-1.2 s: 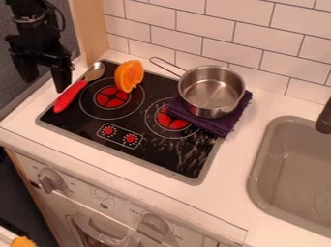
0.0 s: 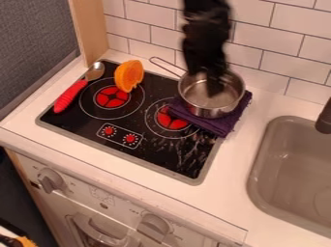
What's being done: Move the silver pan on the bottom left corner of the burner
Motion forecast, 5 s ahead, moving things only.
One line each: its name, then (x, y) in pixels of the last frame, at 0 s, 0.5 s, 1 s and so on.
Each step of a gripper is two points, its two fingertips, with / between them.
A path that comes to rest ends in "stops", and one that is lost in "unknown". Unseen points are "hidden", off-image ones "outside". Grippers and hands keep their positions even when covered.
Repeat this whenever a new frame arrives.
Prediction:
silver pan: (209, 90) (209, 90) (209, 90) (209, 91) (192, 76) (159, 66) (80, 90) (70, 113) (79, 123) stops
black robot gripper: (194, 75)/(213, 96) (215, 101)/(234, 127) (220, 108)/(232, 127) (220, 108)/(227, 121) (204, 91)/(210, 102) (172, 78)/(178, 89) (92, 101)/(98, 111) (84, 124)/(91, 134) (88, 138)/(97, 149) (77, 135)/(98, 147) (68, 125)/(98, 139)

